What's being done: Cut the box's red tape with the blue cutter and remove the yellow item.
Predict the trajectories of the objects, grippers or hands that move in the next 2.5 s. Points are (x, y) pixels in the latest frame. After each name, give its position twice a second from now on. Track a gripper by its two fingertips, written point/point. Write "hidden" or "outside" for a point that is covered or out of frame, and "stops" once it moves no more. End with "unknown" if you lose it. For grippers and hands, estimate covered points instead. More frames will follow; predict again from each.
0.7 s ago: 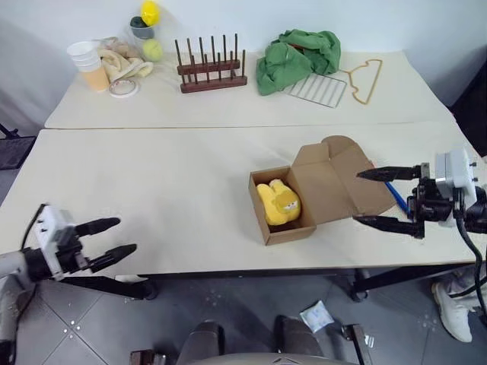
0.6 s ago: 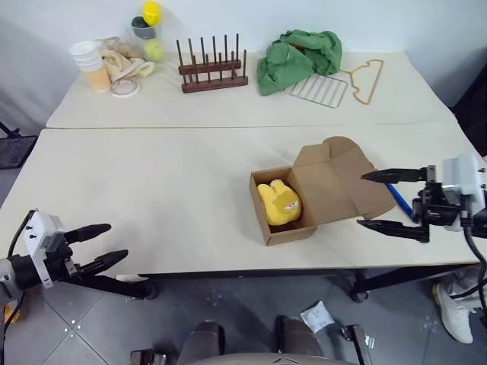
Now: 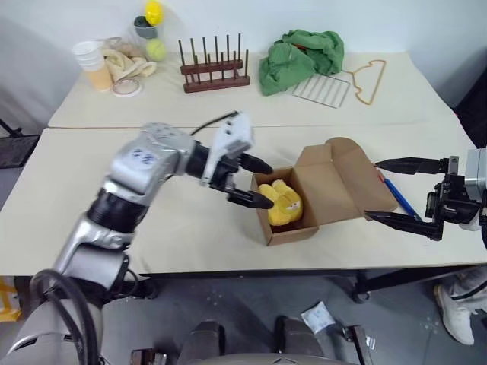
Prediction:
yellow plush toy: (279, 202) (297, 186) (315, 171) (252, 134) (156, 181) (149, 181)
brown cardboard box: (320, 191) (319, 189) (318, 188) (309, 190) (313, 193) (308, 192)
left gripper: (274, 205)/(273, 170) (294, 186)/(292, 165) (315, 168)/(312, 160) (250, 134)/(248, 130) (154, 182)/(152, 179) (127, 183)/(110, 170)
right gripper: (364, 212)/(374, 164) (362, 210)/(376, 164) (359, 208)/(378, 164) (342, 208)/(360, 165) (305, 218)/(316, 171) (298, 217)/(305, 172)

